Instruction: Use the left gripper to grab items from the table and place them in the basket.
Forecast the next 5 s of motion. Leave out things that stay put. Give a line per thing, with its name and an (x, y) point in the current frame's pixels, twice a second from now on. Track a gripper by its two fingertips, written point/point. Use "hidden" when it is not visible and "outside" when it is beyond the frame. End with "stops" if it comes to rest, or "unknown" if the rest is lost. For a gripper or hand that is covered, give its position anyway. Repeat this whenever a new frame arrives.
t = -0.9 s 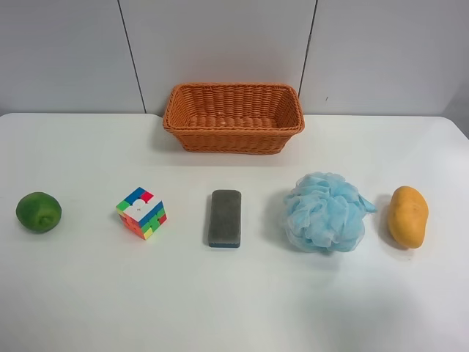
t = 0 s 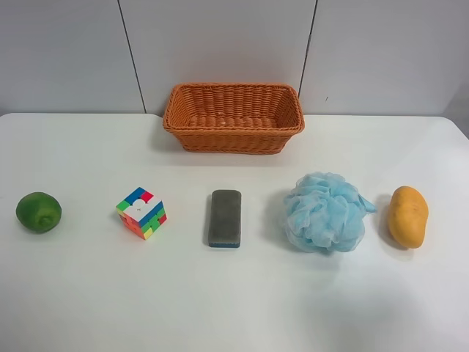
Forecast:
multicolored puzzle cube: (141, 213) (141, 213) (141, 213) (141, 213) (141, 213) (141, 213) (141, 213) (140, 207) (136, 168) (153, 91) (202, 67)
black robot gripper: outside outside outside (79, 166)/(133, 194) (106, 189)/(155, 213) (116, 204)/(161, 229) (123, 212)/(155, 229) (123, 207)/(152, 223) (117, 167)/(150, 183) (133, 90)/(171, 104) (184, 65)/(217, 76)

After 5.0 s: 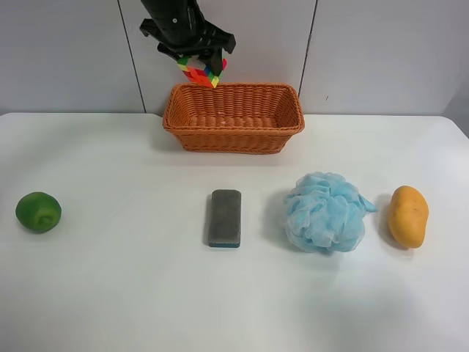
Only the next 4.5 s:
multicolored puzzle cube: (202, 67) (221, 108) (225, 121) (235, 116) stops
black robot gripper: (184, 65)/(217, 76) (207, 107)/(233, 116) (210, 119)/(235, 128) (201, 112)/(246, 122) (161, 63)/(215, 70) (80, 48)/(146, 56) (11, 63)/(85, 76) outside outside outside

